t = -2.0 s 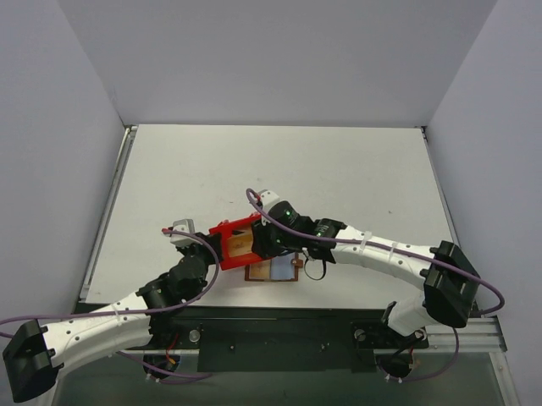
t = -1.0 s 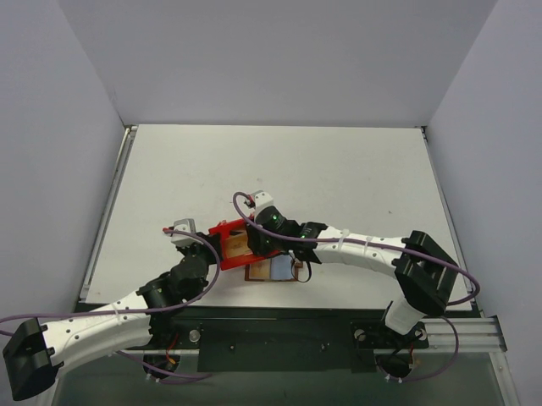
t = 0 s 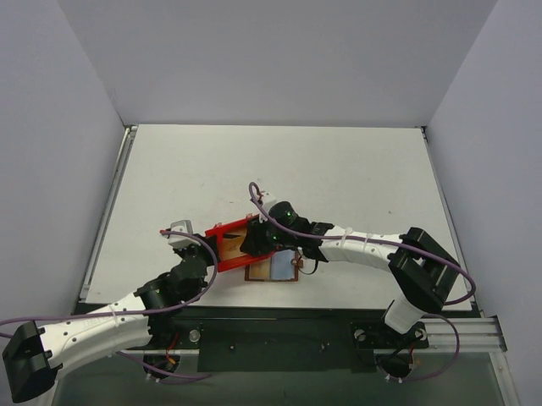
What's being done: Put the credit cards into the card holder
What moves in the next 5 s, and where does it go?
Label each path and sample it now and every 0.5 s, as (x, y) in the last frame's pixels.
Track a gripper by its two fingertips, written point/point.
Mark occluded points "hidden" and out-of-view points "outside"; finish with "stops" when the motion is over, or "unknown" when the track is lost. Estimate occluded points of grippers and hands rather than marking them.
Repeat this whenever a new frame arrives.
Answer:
red plastic bin: (239, 244) (239, 244) (238, 245) (238, 245) (240, 242) (239, 233) (233, 213) (229, 211) (226, 213) stops
gold credit card: (237, 246) (237, 247) (237, 247) (238, 248) (242, 243) (250, 230) (266, 222) (277, 198) (282, 176) (272, 176) (274, 195)
robot's left gripper: (212, 235)/(215, 235) (211, 236)/(214, 236) (210, 237)/(213, 236) (212, 237)/(215, 236) (215, 234)/(218, 233) (210, 229)/(214, 228) (200, 209)/(203, 208) (200, 211)/(203, 209) (193, 209)/(196, 207) (189, 211)/(198, 206) (187, 198)/(202, 189)
robot's right gripper: (241, 249)/(245, 246) (233, 255)/(237, 253) (229, 257)/(233, 255) (229, 262)/(232, 260) (239, 252)/(239, 252) (252, 234)/(252, 234) (265, 234)/(265, 234) (276, 199)/(276, 199) (282, 184)/(282, 184) (276, 181)/(276, 181) (270, 194)/(270, 194)

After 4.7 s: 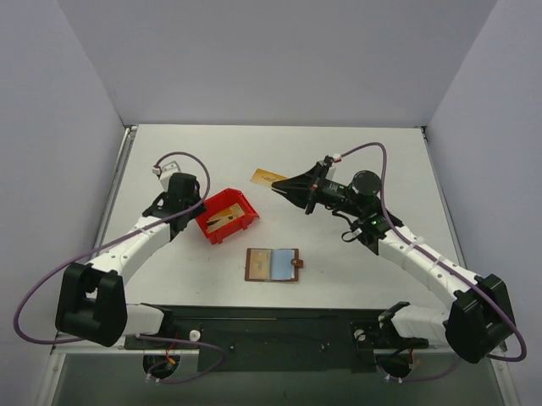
gold credit card: (269, 179) (278, 209) (285, 236) (288, 249) (290, 250) (286, 226) (280, 190) (286, 190) (280, 183) (286, 186) (294, 192)
robot's left gripper: (188, 210)/(200, 204) (193, 177)/(211, 170) (240, 184)/(247, 191) (280, 225)/(278, 237) (291, 246)/(290, 248) (294, 237)/(294, 237) (276, 188)/(276, 188) (282, 189)/(282, 189) (278, 184)/(278, 184) (282, 185)/(282, 185) (292, 192)/(292, 192)
robot's right gripper: (272, 186)/(272, 186) (279, 209)/(279, 209) (292, 246)/(292, 246) (295, 257)/(295, 257) (296, 258)/(296, 258) (301, 246)/(305, 239) (300, 208)/(308, 203) (299, 189)/(304, 186) (309, 190)/(314, 187) (300, 194)/(305, 191) (299, 193)/(302, 191)

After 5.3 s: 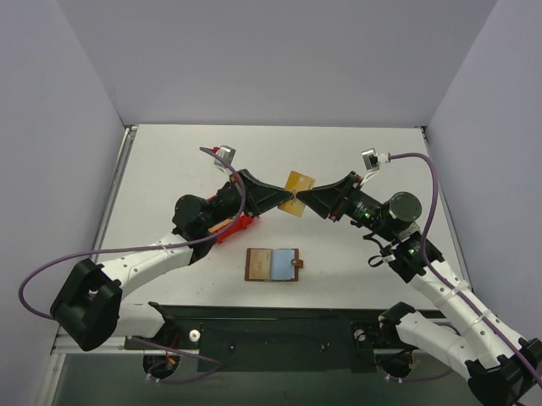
gold credit card: (296, 194) (297, 195) (321, 199) (326, 213) (318, 231) (298, 246) (291, 253) (292, 256) (298, 261) (299, 261) (295, 258)
robot's left gripper: (292, 193)/(292, 193) (295, 193)/(293, 194) (278, 194)/(283, 194) (260, 235)/(260, 235) (239, 249)/(239, 249) (225, 245)/(225, 245) (245, 238)/(245, 238) (271, 253)/(271, 253) (274, 262)/(274, 262) (276, 263)/(276, 263) (271, 251)/(271, 251)
robot's right gripper: (298, 192)/(300, 191) (298, 193)/(298, 193) (322, 197)/(322, 197) (326, 211)/(326, 211) (317, 228)/(317, 228) (298, 244)/(298, 244) (287, 250)/(287, 250) (291, 254)/(291, 254) (299, 259)/(299, 259) (298, 258)/(298, 258) (294, 256)/(294, 256)

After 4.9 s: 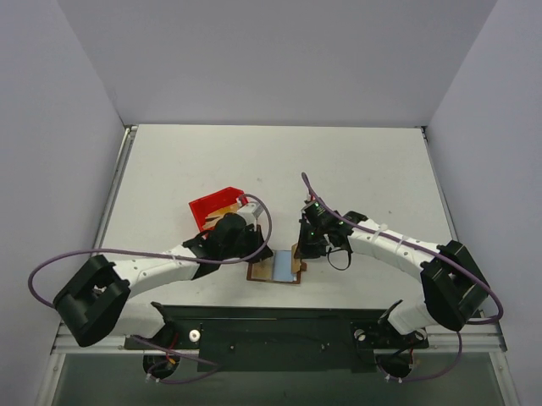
robot's left gripper: (272, 253)/(272, 253) (239, 270)/(239, 270) (242, 272)/(242, 272) (254, 280)/(254, 280) (243, 274)/(243, 274) (251, 268)/(251, 268) (255, 269)/(255, 269) (257, 268)/(257, 268) (253, 262)/(253, 262) (265, 249)/(265, 249) (263, 262)/(263, 262)

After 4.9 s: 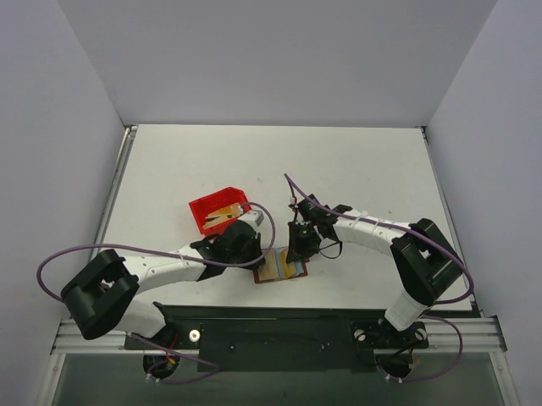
robot's left gripper: (264, 260)/(264, 260) (260, 266)/(260, 266) (261, 266)/(261, 266) (254, 269)/(254, 269) (246, 272)/(246, 272) (247, 272)/(247, 272) (247, 272)/(247, 272) (248, 270)/(248, 270) (243, 270)/(243, 270) (259, 250)/(259, 250) (275, 260)/(275, 260)

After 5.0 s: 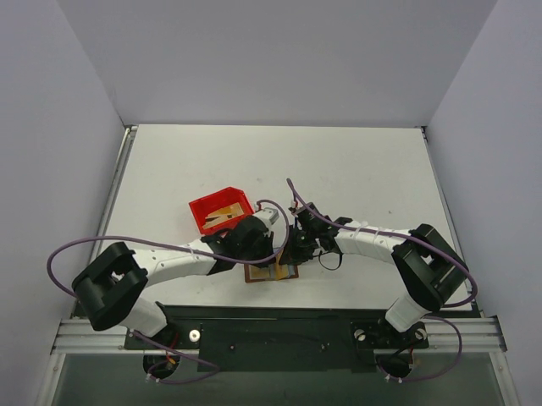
gold credit card: (281, 264) (281, 263) (283, 261) (289, 251) (294, 257) (293, 259) (290, 259) (285, 259) (282, 258) (276, 263) (265, 266)
robot's left gripper: (275, 260)/(275, 260) (271, 262)/(271, 262) (271, 263)/(271, 263) (271, 263)/(271, 263) (272, 263)/(272, 263) (272, 263)/(272, 263) (272, 263)/(272, 263) (269, 266)/(269, 266) (265, 264)/(265, 264) (249, 248)/(249, 248) (244, 255)/(244, 255)
robot's right gripper: (280, 263)/(280, 263) (280, 263)/(280, 263) (281, 262)/(281, 262) (290, 248)/(290, 248) (293, 255)/(293, 255) (292, 258)/(292, 258) (287, 258)/(287, 258) (282, 257)/(282, 257) (279, 258)/(279, 258) (273, 263)/(273, 263) (263, 265)/(263, 265)

